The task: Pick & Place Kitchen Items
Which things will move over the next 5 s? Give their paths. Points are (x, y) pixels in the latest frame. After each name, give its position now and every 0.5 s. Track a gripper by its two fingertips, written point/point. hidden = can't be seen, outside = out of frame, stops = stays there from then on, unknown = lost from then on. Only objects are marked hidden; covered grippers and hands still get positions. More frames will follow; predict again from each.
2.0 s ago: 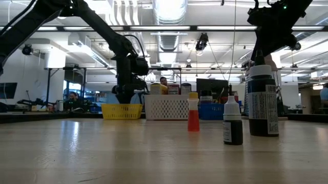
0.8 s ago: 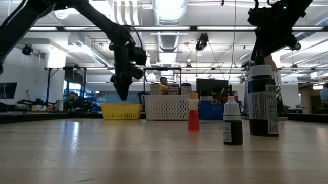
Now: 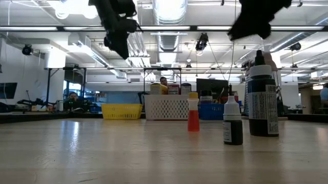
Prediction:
robot's left gripper: (125, 58)/(126, 56) (128, 50)/(128, 46) (124, 56)/(124, 53) (125, 55)/(124, 52) (125, 55)/(125, 51) stops
robot's right gripper: (230, 39)/(232, 43) (210, 1)/(210, 7) outside outside (272, 56)/(283, 68) (240, 149)/(268, 156) (225, 170)/(246, 169) (258, 167)/(280, 164) (241, 162)/(268, 159) (225, 157)/(256, 153) (218, 150)/(240, 147)

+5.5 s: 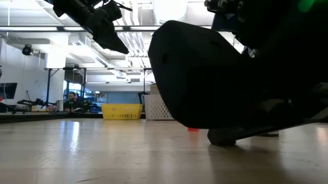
robot's left gripper: (127, 53)/(126, 51) (125, 53)/(124, 50) (130, 31)/(125, 24) outside outside outside outside outside outside outside outside
robot's right gripper: (218, 145)/(229, 144) (220, 49)/(228, 51) outside outside outside outside outside outside stops

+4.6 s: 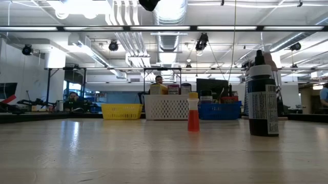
small black dropper bottle with white cap: hidden hidden hidden hidden hidden hidden hidden (117, 28) (110, 58) (115, 84) (118, 98)
robot's left gripper: outside outside outside outside outside outside outside (114, 31)/(113, 29) (109, 59)/(110, 59) (114, 84)/(115, 84) (117, 97)/(118, 97)
robot's right gripper: outside outside outside outside outside outside outside/(201, 2) (224, 15)/(224, 18) (238, 26)/(239, 29) (243, 43)/(244, 45) (243, 50)/(244, 52)

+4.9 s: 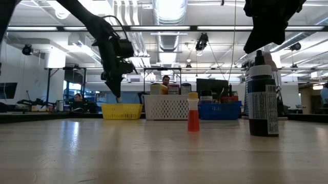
small black dropper bottle with white cap: (118, 97) (118, 104) hidden hidden hidden hidden hidden hidden hidden hidden hidden
robot's left gripper: (116, 95)/(117, 95) (117, 101)/(118, 101) (118, 108)/(119, 108) (118, 109)/(119, 109) (119, 108)/(120, 109) (119, 110)/(120, 110) (119, 110)/(120, 110) (117, 110)/(119, 110) (120, 99)/(122, 99) (119, 64)/(122, 62) (118, 37)/(119, 31)
robot's right gripper: (245, 51)/(246, 53) (239, 50)/(240, 52) (239, 50)/(239, 51) (238, 50)/(240, 52) (238, 50)/(239, 51) (238, 50)/(239, 51) (238, 50)/(239, 51) (238, 50)/(239, 51) (238, 50)/(239, 51) (238, 49)/(239, 52) (238, 34)/(238, 40)

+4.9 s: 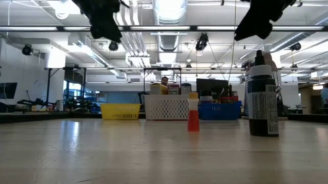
large dark squeeze bottle with white label: (263, 99) (263, 99) (263, 99) (263, 99) (263, 99) (263, 99) (263, 99) (262, 95) (267, 67) (271, 9) (266, 5)
robot's left gripper: (119, 43)/(120, 38) (119, 28)/(117, 20) (124, 28)/(123, 19) (124, 29)/(123, 19) (124, 29)/(123, 19) (124, 29)/(123, 19) (124, 30)/(123, 20) (122, 35)/(122, 25) (121, 33)/(121, 23) (127, 42)/(125, 34) (159, 20)/(155, 10)
robot's right gripper: (235, 35)/(234, 41) (309, 48)/(302, 55) outside (318, 136)/(318, 133) (304, 142)/(305, 138) (260, 139)/(270, 134) (247, 137)/(256, 133) (250, 137)/(254, 135) (259, 116)/(259, 114) (271, 19)/(264, 35) (267, 15)/(261, 30)

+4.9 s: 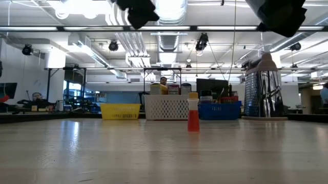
large dark squeeze bottle with white label: (269, 4) (254, 10) (240, 17) (224, 22) (205, 25) (186, 27) (175, 28) stops
robot's left gripper: (155, 20)/(152, 11) (180, 17)/(173, 1) (201, 14)/outside (183, 24)/(179, 9) (160, 23)/(158, 9) (155, 20)/(150, 7) (160, 18)/(154, 7) (164, 26)/(159, 16) (165, 21)/(161, 13) (165, 25)/(162, 19) (167, 22)/(163, 15)
robot's right gripper: (269, 11)/(263, 27) (263, 31)/(258, 43) (258, 46)/(254, 55) (228, 43)/(225, 50) (200, 47)/(199, 52) (183, 49)/(183, 53) stops

